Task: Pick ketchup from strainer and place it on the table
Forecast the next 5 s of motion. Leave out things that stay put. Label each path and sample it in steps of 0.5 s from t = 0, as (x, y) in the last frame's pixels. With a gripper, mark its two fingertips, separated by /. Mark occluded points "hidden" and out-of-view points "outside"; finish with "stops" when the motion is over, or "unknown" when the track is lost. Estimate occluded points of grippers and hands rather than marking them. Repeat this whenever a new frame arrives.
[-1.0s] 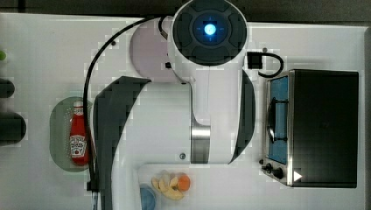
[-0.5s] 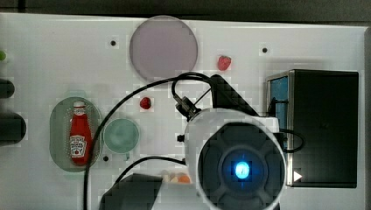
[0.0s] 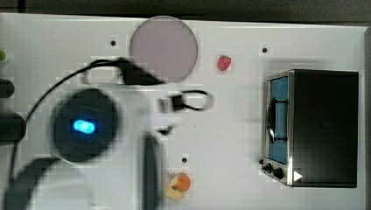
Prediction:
red ketchup bottle: hidden (80, 135) (80, 135) (80, 135) (80, 135) (80, 134) (73, 132) (50, 115) (76, 88) (156, 70) (200, 73)
gripper: (162, 118)/(129, 98) (79, 129)/(45, 123) (54, 147)/(21, 149) (77, 148)/(49, 149) (87, 147)/(61, 146) (86, 150)/(69, 149) (80, 154)/(63, 152) (42, 136)/(19, 131) (69, 112)/(46, 103) (156, 87)/(138, 74) (208, 95)/(190, 84)

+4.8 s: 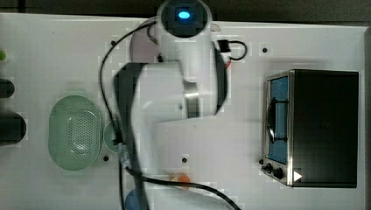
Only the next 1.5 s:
red ketchup bottle: (201, 66) (198, 84) (195, 103) hidden
gripper: (195, 85)/(177, 73) (207, 101)/(189, 90) (198, 122)/(179, 113) (203, 123)/(180, 114)

